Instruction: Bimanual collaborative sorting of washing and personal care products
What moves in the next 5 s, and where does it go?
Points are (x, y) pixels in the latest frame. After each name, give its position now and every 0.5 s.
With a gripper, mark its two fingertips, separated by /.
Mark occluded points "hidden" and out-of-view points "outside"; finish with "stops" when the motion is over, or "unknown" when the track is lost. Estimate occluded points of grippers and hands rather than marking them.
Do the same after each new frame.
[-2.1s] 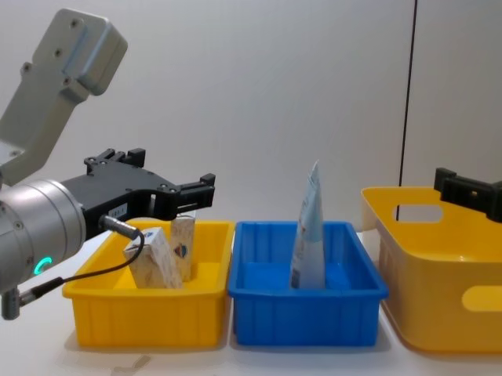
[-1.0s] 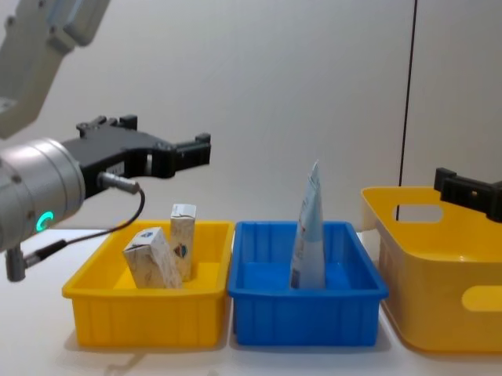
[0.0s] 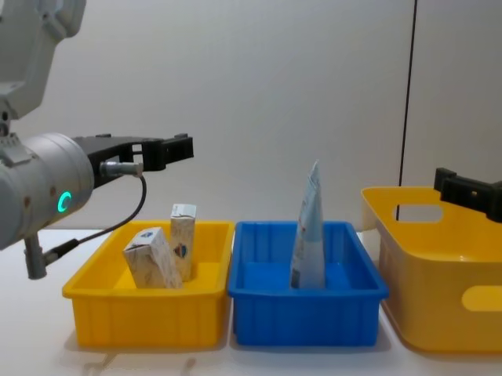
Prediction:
left gripper: (184, 143)/(105, 143) (184, 174)/(108, 174) (184, 205)/(110, 205) (179, 229)/(107, 229) (174, 234)/(104, 238) (177, 237)/(109, 241) (181, 241)/(115, 244) (185, 245)/(121, 248) (183, 248)/(127, 250) (172, 250)/(135, 251) (160, 243)/(133, 242)

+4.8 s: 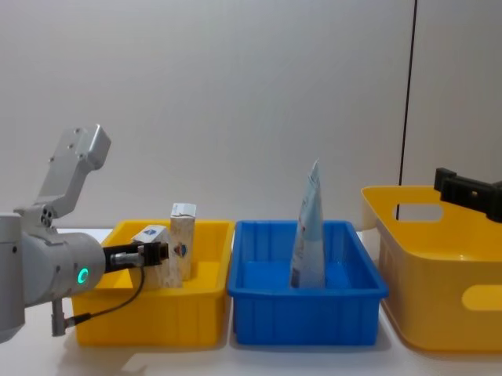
white patterned soap box: (155, 262) (144, 238) (137, 184) (127, 127) (121, 82) (128, 87) (136, 110) (146, 156) (159, 177) (178, 174) (189, 169)
left gripper: (166, 251)/(138, 250) (154, 224)/(125, 222) (145, 167)/(115, 163) (131, 108)/(103, 104) (121, 60)/(94, 57) (123, 60)/(103, 55) (131, 83)/(115, 74) (144, 131)/(132, 117) (162, 154)/(152, 137) (183, 152)/(174, 135) (195, 147)/(184, 130)

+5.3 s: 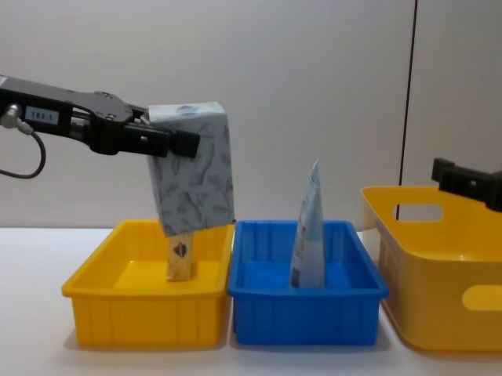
white patterned soap box: (191, 168) (192, 168) (192, 167) (194, 165) (201, 158) (221, 146) (241, 135) (260, 126) (274, 125) (279, 124) (281, 123)
left gripper: (198, 146)/(187, 128) (200, 144)/(188, 127) (200, 144)/(188, 127) (201, 143)/(190, 125) (208, 134)/(196, 118) (226, 121)/(214, 106) (245, 108)/(233, 95) (263, 97)/(251, 85) (278, 95)/(265, 83) (283, 93)/(269, 81) (287, 94)/(271, 80)
right gripper: (436, 170)/(500, 172) (420, 127)/(485, 121) (402, 114)/(453, 106) (380, 125)/(415, 111) (348, 143)/(368, 124) (329, 151)/(346, 130) (310, 159)/(324, 136) (291, 167)/(303, 141) (273, 169)/(289, 142) (265, 166)/(277, 144) (261, 161)/(270, 145)

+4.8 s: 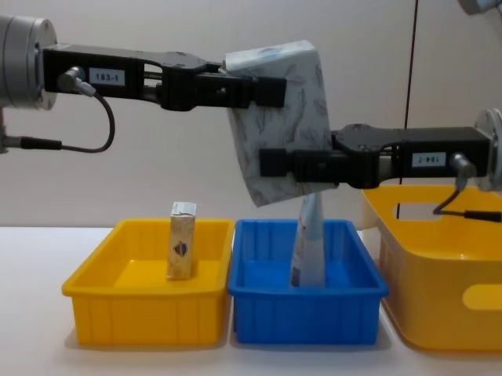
white patterned soap box: (280, 123) (282, 123) (285, 117) (342, 107) (399, 98) (447, 94) (464, 107) (480, 120) (493, 122) (484, 119) (451, 125)
right gripper: (261, 163)/(271, 146) (260, 158)/(270, 143) (264, 152)/(275, 137) (319, 142)/(331, 129) (374, 131)/(388, 121) (422, 125)/(438, 118) (442, 135)/(461, 129) (463, 146)/(485, 141) (480, 146)/(500, 143) (469, 142)/(492, 140) (436, 150)/(457, 146)

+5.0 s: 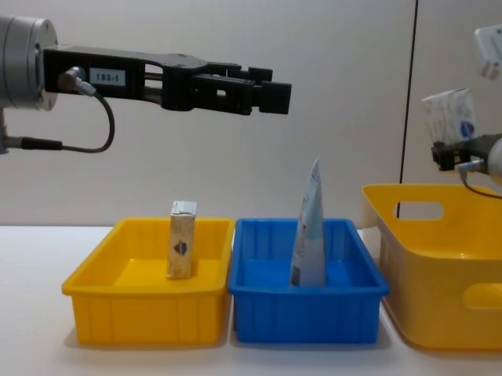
white patterned soap box: (451, 125) (441, 150) (447, 237) (486, 273) (489, 293) stops
right gripper: (436, 150)/(457, 146) (424, 158)/(447, 154) (424, 161)/(459, 155) (419, 153)/(476, 147) (418, 132)/(483, 127) (423, 125)/(492, 120) (421, 135)/(495, 132) (396, 158)/(477, 153) (368, 178)/(449, 168) (339, 192)/(412, 176) (314, 203)/(379, 182)

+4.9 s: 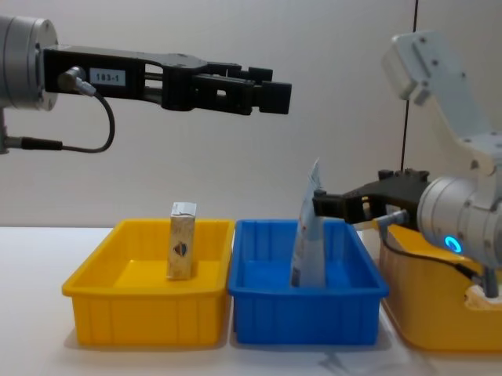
light blue and white tube: (308, 238) (308, 238) (308, 238) (308, 238) (308, 238) (323, 234) (342, 221) (361, 179) (381, 138) (403, 110) (437, 137)
right gripper: (318, 201)/(384, 179) (297, 215)/(358, 191) (284, 224)/(343, 200) (280, 225)/(333, 203) (289, 219)/(322, 207) (310, 204)/(329, 199) (333, 183)/(344, 180) (357, 137)/(367, 135) (380, 91)/(391, 90) (404, 61)/(415, 59) (432, 91)/(443, 90)

